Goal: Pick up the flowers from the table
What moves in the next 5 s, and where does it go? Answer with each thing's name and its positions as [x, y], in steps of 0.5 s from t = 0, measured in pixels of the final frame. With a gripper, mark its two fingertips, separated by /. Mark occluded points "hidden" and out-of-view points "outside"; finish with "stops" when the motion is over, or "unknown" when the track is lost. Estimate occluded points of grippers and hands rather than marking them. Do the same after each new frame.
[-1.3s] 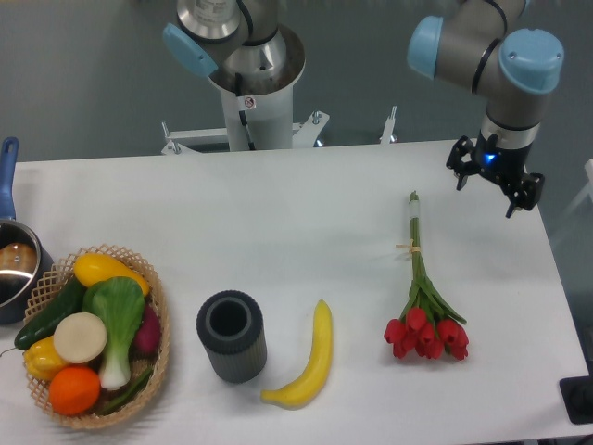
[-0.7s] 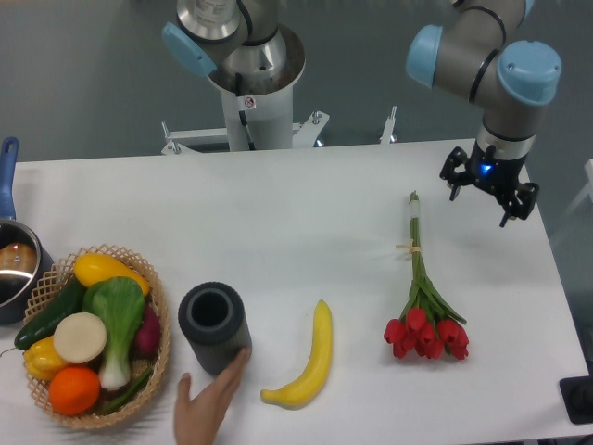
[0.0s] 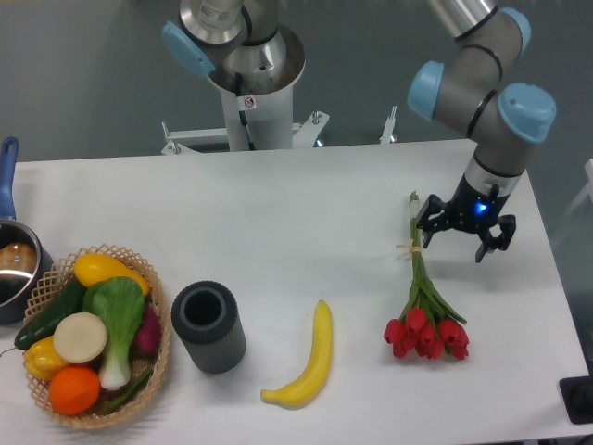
red tulip bouquet: [423, 295] [423, 295] [423, 295] [423, 295] [423, 295] [424, 295] [425, 296] [427, 296] [431, 290] [410, 256] [358, 193]
gripper: [476, 257]/[428, 244] [457, 283]/[411, 271] [441, 288]/[396, 277] [440, 292]/[396, 281] [445, 295]/[401, 285] [438, 298]/[402, 289] [431, 297]/[410, 292] [433, 296]/[415, 292] [441, 281]/[420, 277] [418, 239]/[391, 230] [364, 193]/[335, 177]

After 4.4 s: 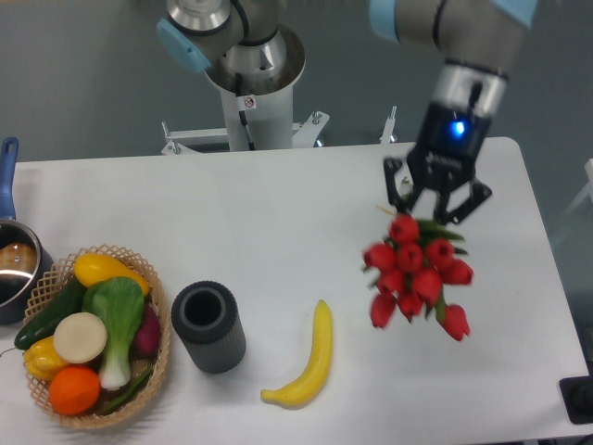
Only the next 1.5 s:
red tulip bouquet: [416, 263] [359, 196] [347, 172] [352, 172]
gripper: [425, 248]/[399, 240] [368, 197]/[339, 182] [360, 190]/[331, 172] [364, 189]/[335, 171]

